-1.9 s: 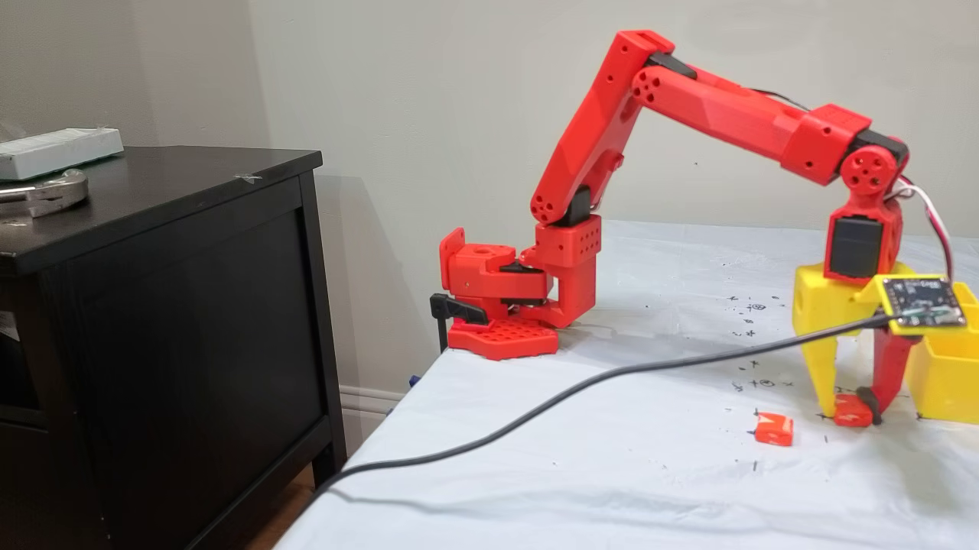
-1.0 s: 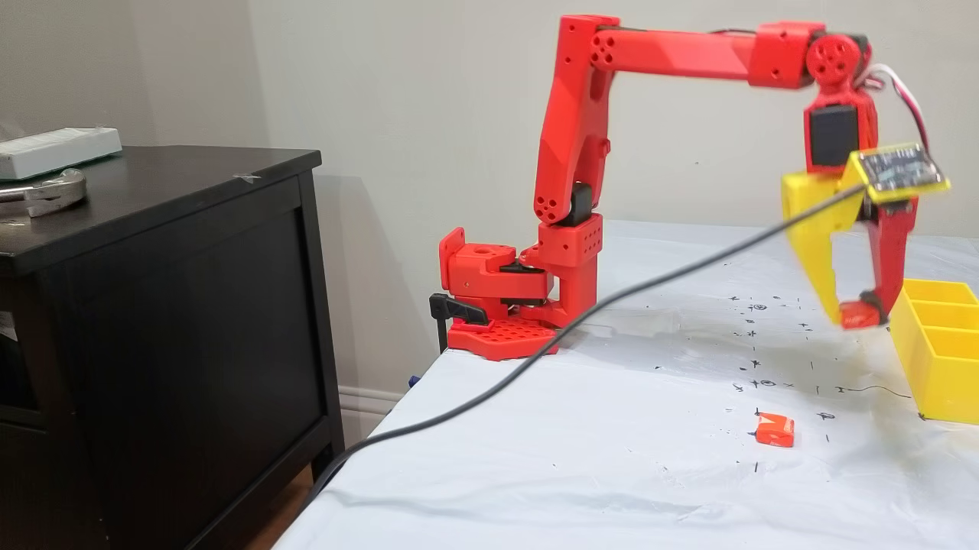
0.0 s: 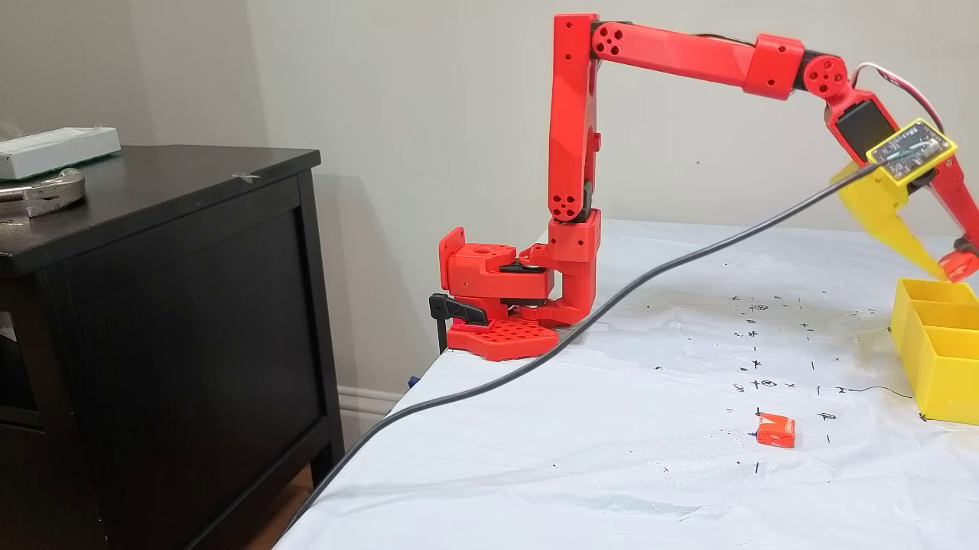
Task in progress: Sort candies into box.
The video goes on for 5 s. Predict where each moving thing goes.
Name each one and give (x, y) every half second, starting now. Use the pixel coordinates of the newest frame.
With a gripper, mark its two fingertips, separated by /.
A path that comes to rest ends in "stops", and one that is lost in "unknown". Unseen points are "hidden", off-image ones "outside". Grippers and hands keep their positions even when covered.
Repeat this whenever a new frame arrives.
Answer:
orange-red wrapped candy: (959, 266) (956, 301) (953, 328) hidden hidden hidden hidden hidden hidden hidden hidden
orange-red wrapped candy: (776, 431) (776, 431) (776, 431) (776, 431) (776, 431) (776, 431) (776, 431) (776, 431) (776, 431) (788, 420) (818, 394)
yellow and red gripper: (947, 283)/(977, 261) (940, 302)/(977, 267) (935, 318)/(977, 256) (940, 307)/(965, 264) (899, 278)/(912, 273) (815, 326)/(828, 323) (751, 397)/(793, 399) (741, 412)/(835, 417) (742, 421)/(844, 427) (749, 421)/(838, 429) (788, 400)/(855, 401)

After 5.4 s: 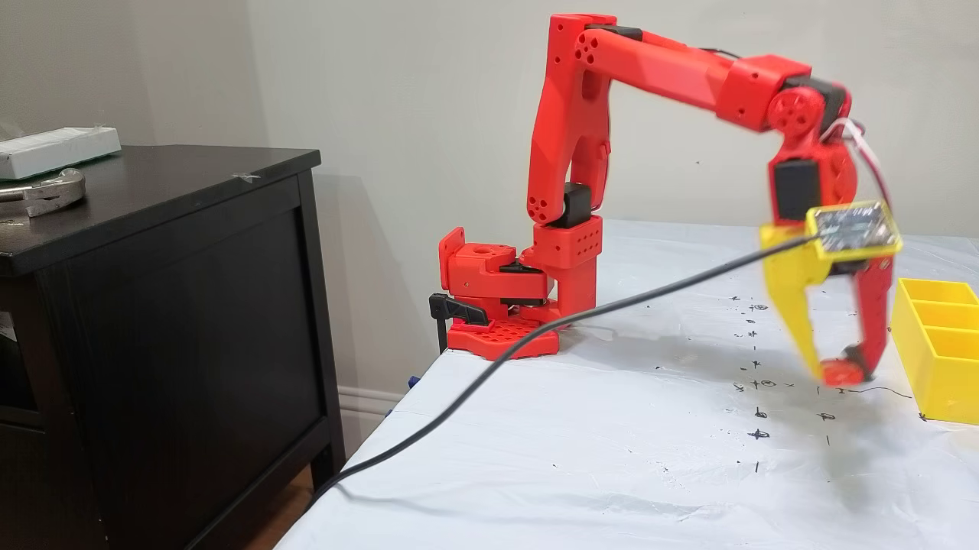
orange-red wrapped candy: (843, 373) (944, 290) (971, 309) (974, 309) (962, 329) hidden hidden hidden hidden hidden hidden
yellow and red gripper: (820, 383)/(869, 379) (925, 306)/(973, 289) (955, 324)/(977, 301) (958, 324)/(977, 302) (943, 341)/(977, 327) (939, 344)/(977, 303) (928, 323)/(960, 272) (901, 270)/(917, 250) (805, 287)/(813, 280) (707, 329)/(716, 323) (692, 332)/(702, 326)

